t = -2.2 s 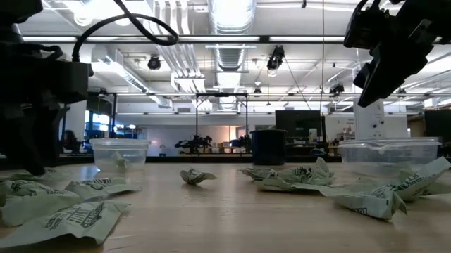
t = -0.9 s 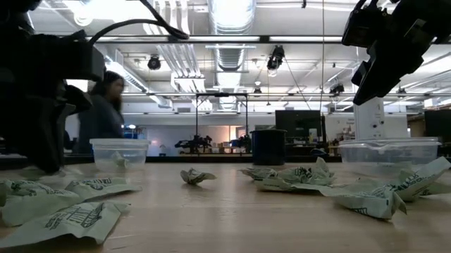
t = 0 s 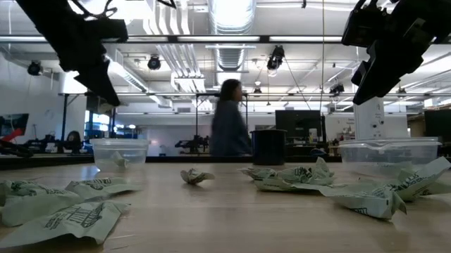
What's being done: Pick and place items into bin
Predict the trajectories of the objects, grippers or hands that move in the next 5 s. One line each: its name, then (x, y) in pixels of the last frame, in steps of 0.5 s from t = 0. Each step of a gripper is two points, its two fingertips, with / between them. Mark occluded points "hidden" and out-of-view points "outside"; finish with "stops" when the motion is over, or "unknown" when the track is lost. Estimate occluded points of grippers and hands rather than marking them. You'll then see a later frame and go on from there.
crumpled green paper wrapper: (106, 108) (113, 122) (118, 137) (118, 160) stops
crumpled green paper wrapper: (319, 170) (319, 170) (319, 170) (319, 170) (319, 170) (319, 170) (319, 170) (319, 170) (320, 170) (319, 159) (312, 136)
robot's left gripper: (117, 101)/(117, 101) (120, 120)/(120, 120) (121, 123)/(121, 123) (123, 120)/(122, 122) (129, 106)/(129, 108) (130, 105)/(129, 106) (133, 98)/(133, 99) (139, 89)/(139, 89) stops
robot's right gripper: (358, 100)/(356, 103) (351, 92)/(349, 96) (349, 90)/(347, 94) (345, 83)/(343, 87) (335, 69)/(331, 75) (336, 125)/(325, 131) (332, 148)/(322, 151) (325, 161)/(317, 163) (327, 165)/(323, 166) (325, 166)/(325, 166) (305, 142)/(305, 142)

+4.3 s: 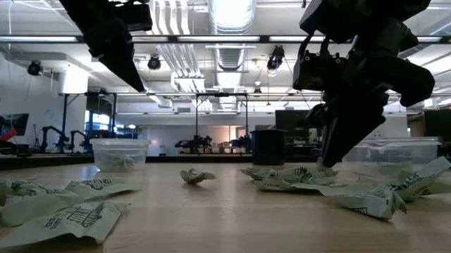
crumpled green paper wrapper: (322, 170) (316, 146) (309, 123) (337, 112) (372, 110) (377, 143) (381, 164) stops
robot's left gripper: (141, 88)/(141, 88) (141, 88)/(141, 88) (141, 88)/(141, 88) (143, 87)/(143, 87) (148, 84)/(149, 84) (153, 81)/(154, 80) (163, 68)/(160, 64) (179, 102)/(174, 98) (185, 148)/(179, 146) (188, 160)/(183, 159) (187, 168)/(182, 168)
robot's right gripper: (325, 166)/(324, 166) (318, 159)/(318, 159) (306, 122)/(306, 122) (350, 88)/(350, 88) (378, 103)/(378, 103) (380, 123)/(380, 123) (374, 115)/(370, 116) (358, 104)/(354, 106) (364, 106)/(361, 107) (366, 108)/(363, 110) (367, 110)/(364, 111)

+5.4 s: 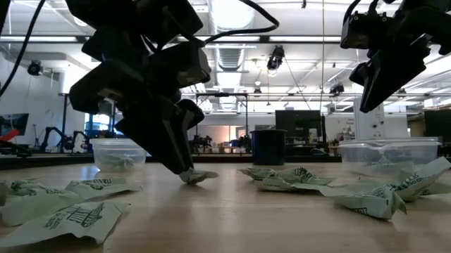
small crumpled green paper wrapper: (197, 176) (189, 176) (189, 176) (188, 176) (190, 179) (196, 178) (180, 146) (160, 106) (128, 119) (123, 130) (124, 148)
robot's left gripper: (188, 167)/(182, 167) (189, 167)/(184, 168) (190, 168)/(184, 168) (192, 166)/(186, 167) (190, 176)/(183, 178) (195, 176)/(191, 177) (203, 143)/(203, 143) (165, 94)/(165, 94) (123, 114)/(123, 114) (118, 125)/(118, 125) (119, 124)/(119, 126)
robot's right gripper: (367, 110)/(364, 111) (367, 110)/(364, 111) (366, 109)/(363, 111) (365, 109)/(362, 110) (364, 108)/(361, 109) (364, 108)/(361, 110) (364, 108)/(361, 110) (362, 107)/(359, 109) (353, 100)/(351, 102) (332, 80)/(330, 83) (321, 66)/(320, 70)

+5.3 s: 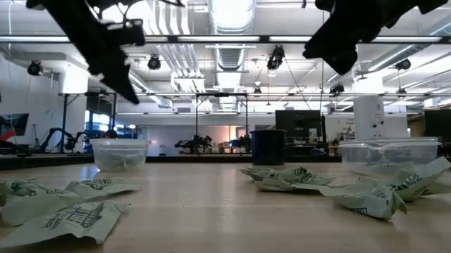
crumpled green paper wrapper: (260, 174) (260, 174) (260, 174) (258, 174) (262, 174) (264, 174) (266, 174) (270, 162) (276, 142) (282, 122) (313, 113)
robot's left gripper: (135, 100)/(136, 101) (138, 80)/(139, 80) (137, 73)/(138, 73) (136, 69)/(136, 69) (135, 69)/(136, 68) (134, 71)/(135, 70) (135, 71)/(135, 70) (137, 69)/(137, 68) (138, 68)/(139, 67) (140, 66)/(140, 65) (142, 64)/(143, 62)
robot's right gripper: (305, 51)/(304, 56) (268, 79)/(268, 88) (255, 128)/(258, 139) (245, 164)/(251, 168) (246, 156)/(252, 157) (259, 166)/(263, 166) (260, 170)/(264, 170) (263, 172)/(266, 172) (262, 170)/(262, 170) (267, 139)/(267, 139) (321, 101)/(321, 101)

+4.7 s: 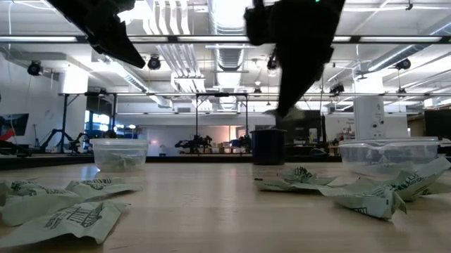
crumpled green paper wrapper: (285, 114) (333, 113) (367, 128) (379, 155) (384, 161) stops
crumpled green printed wrapper: (304, 176) (304, 176) (304, 176) (304, 176) (304, 176) (304, 176) (304, 176) (304, 176) (304, 176) (304, 177) (301, 162)
robot's left gripper: (142, 64)/(142, 63) (142, 63)/(143, 62) (143, 63)/(144, 62) (141, 62)/(139, 59) (127, 72)/(124, 65) (100, 83)/(97, 73) (82, 85)/(75, 76) (91, 83)/(85, 74) (99, 82)/(94, 75) stops
robot's right gripper: (282, 114)/(282, 114) (344, 105)/(344, 105) (363, 121)/(363, 121) (367, 122)/(369, 124) (352, 93)/(347, 98) (337, 78)/(329, 85) (305, 123)/(300, 130) (302, 155)/(299, 159) (306, 157)/(299, 162) (302, 178)/(296, 181) (291, 165)/(290, 166)

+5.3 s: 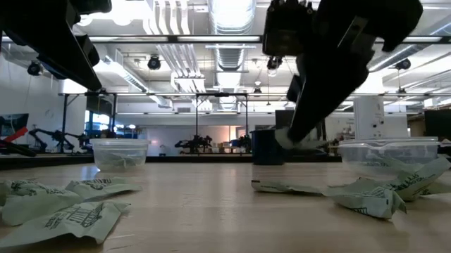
crumpled green printed wrapper: (296, 140) (347, 107) (383, 119) (389, 134) (389, 146) (390, 159) stops
robot's left gripper: (98, 84)/(94, 77) (99, 83)/(95, 75) (99, 84)/(95, 76) (99, 84)/(94, 77) (7, 121)/outside (8, 158)/(11, 155) (15, 174)/(24, 165) (8, 191)/(20, 187) (6, 188)/(13, 188) (10, 189)/(13, 190) (22, 180)/(22, 180)
robot's right gripper: (293, 139)/(293, 139) (346, 104)/(346, 104) (383, 116)/(382, 116) (384, 125)/(383, 126) (359, 95)/(357, 100) (349, 86)/(348, 91) (348, 86)/(347, 91) (348, 86)/(347, 90) (343, 84)/(343, 88) stops

